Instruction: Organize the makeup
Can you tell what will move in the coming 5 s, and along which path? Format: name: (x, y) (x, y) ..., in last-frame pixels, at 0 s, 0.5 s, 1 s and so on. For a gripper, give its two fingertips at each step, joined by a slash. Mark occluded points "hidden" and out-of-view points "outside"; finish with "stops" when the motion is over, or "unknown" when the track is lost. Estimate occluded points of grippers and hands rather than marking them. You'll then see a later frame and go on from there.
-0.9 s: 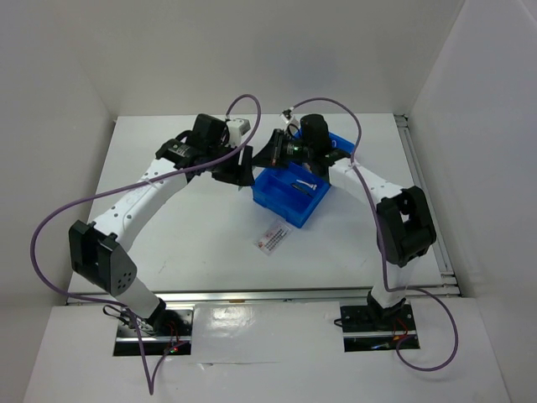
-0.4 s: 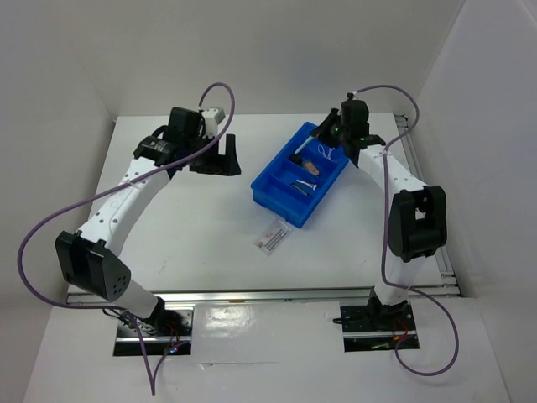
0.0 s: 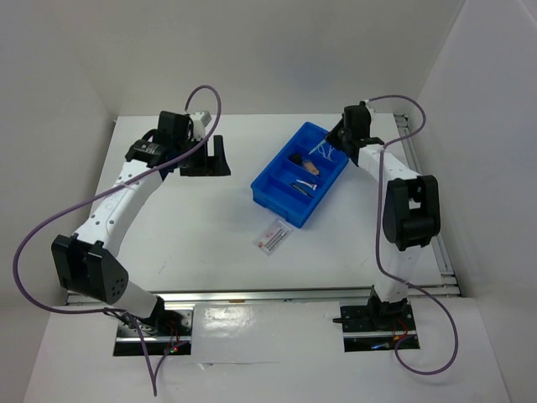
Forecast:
mint green eyebrow razor: (319, 146) (327, 144) (333, 147) (333, 155) stops
robot's left gripper: (207, 172)/(230, 172) (204, 170)/(227, 169) (205, 170)/(228, 170) (205, 170)/(228, 170) (198, 179)/(220, 175) (190, 187)/(213, 182) (198, 196)/(220, 194) (203, 201)/(225, 202) (204, 201)/(226, 202) (202, 202)/(224, 203) (189, 185)/(212, 184)
robot's right gripper: (327, 137)/(328, 138) (334, 134)/(335, 135) (339, 128)/(347, 139) (330, 130)/(335, 134) (265, 207)/(288, 205) (259, 227)/(286, 236) (261, 225)/(288, 236) (265, 233)/(290, 246) (261, 230)/(285, 243) (260, 233)/(278, 241) (254, 236)/(275, 243)

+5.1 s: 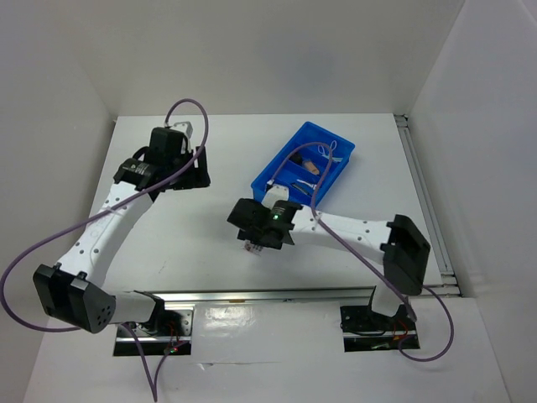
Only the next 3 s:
clear false eyelash pack: (260, 237) hidden hidden hidden hidden (279, 196) (279, 196)
robot's right gripper: (248, 233)/(270, 239) (256, 195)/(279, 190) (277, 168)/(298, 161) (281, 186)/(299, 176) (280, 190)/(303, 178) (283, 167)/(308, 162) (338, 164)/(364, 178)

